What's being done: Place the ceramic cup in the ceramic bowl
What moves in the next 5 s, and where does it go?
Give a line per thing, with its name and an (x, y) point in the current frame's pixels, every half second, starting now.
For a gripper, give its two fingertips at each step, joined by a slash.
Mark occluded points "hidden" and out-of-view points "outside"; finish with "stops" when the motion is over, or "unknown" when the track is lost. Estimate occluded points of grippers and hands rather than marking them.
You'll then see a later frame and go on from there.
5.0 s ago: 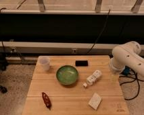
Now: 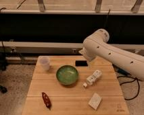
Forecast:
robot's right gripper: (90, 68)/(80, 54) (84, 66)/(74, 53) (78, 64)/(67, 52) (74, 62)/(62, 50) (69, 61)/(57, 50) (65, 61)/(53, 50) (62, 61)/(50, 51) (60, 63)/(48, 53) (59, 64)/(46, 56) (58, 66)/(45, 58) (57, 67)/(45, 60)

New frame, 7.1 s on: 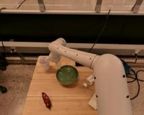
white translucent cup: (45, 64) (45, 64) (45, 64) (45, 64) (44, 64) (46, 63) (50, 62) (53, 62) (56, 62) (58, 63) (60, 64)
robot's right gripper: (59, 69)/(47, 62) (57, 68)/(44, 62) (55, 68)/(42, 63) (52, 69)/(44, 66) (48, 67)/(47, 67) (51, 65)/(51, 65) (56, 65)/(55, 65) (58, 65)/(58, 65) (62, 66)/(61, 66) (64, 66)/(63, 66) (65, 67)/(64, 67)

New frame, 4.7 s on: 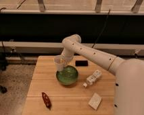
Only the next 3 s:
white translucent cup: (59, 63) (61, 64) (62, 65) (63, 65) (64, 66) stops
robot's right gripper: (65, 67)/(64, 66) (66, 68)/(65, 67) (67, 68)/(66, 68) (68, 68)/(67, 68) (68, 69)/(67, 68) (69, 69)/(67, 68) (71, 70)/(67, 68)

